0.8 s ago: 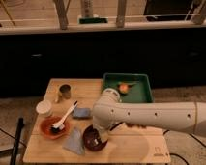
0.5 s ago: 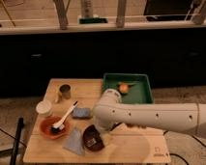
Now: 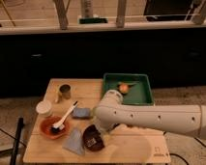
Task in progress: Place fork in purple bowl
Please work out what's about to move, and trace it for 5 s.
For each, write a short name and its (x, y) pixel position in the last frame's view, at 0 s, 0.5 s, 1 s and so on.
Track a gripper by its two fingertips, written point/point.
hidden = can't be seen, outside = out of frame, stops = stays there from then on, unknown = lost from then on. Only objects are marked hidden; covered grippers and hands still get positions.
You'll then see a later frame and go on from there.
robot's right gripper: (106, 146)/(93, 124) (107, 145)/(94, 124) (110, 145)/(97, 124) stops

